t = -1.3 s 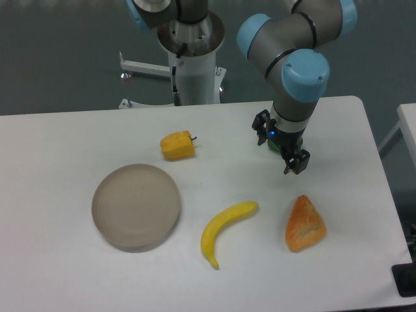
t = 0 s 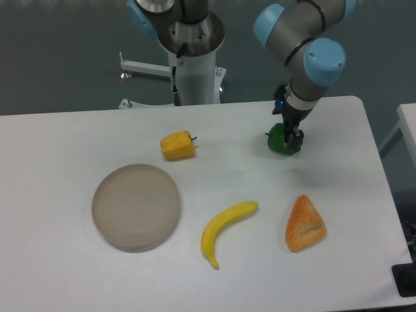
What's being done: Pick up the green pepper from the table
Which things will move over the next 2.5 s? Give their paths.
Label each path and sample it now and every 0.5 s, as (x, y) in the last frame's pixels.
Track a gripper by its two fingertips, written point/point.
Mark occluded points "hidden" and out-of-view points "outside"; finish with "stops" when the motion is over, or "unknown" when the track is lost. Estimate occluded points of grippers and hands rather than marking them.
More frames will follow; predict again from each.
green pepper: (284, 139) (284, 139) (285, 137) (282, 139) (276, 151) (275, 160)
gripper: (283, 144)/(275, 114) (287, 151)/(288, 123) (274, 146)/(275, 129) (271, 142)/(268, 134) (276, 156)/(271, 150) (266, 170)/(261, 163)

